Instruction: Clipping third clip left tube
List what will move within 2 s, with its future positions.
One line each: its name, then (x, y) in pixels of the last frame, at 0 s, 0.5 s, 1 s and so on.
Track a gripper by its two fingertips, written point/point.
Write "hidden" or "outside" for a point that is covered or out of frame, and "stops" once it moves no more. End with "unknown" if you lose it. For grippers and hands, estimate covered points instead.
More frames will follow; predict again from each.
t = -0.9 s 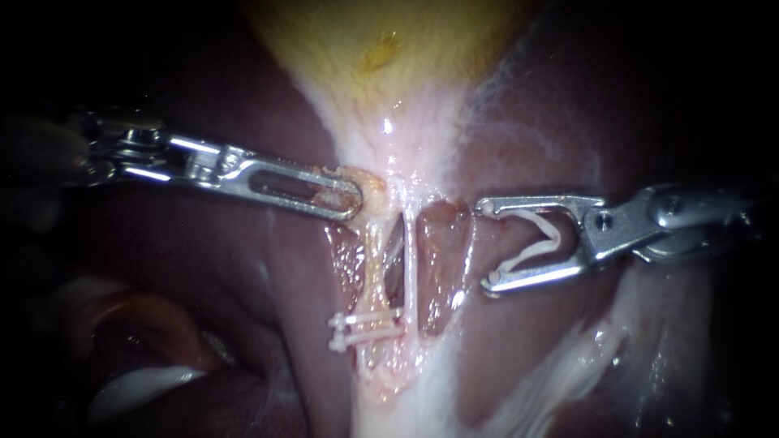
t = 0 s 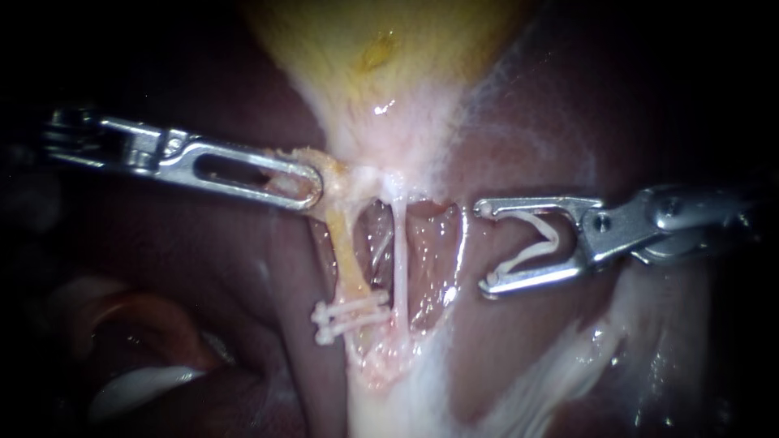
white surgical clip: (522, 249) (461, 254) (407, 266) (370, 284) (350, 274)
right gripper: (475, 207)/(481, 290) (418, 214)/(417, 292) (371, 231)/(364, 302) (332, 255)/(330, 320) (306, 248)/(308, 309)

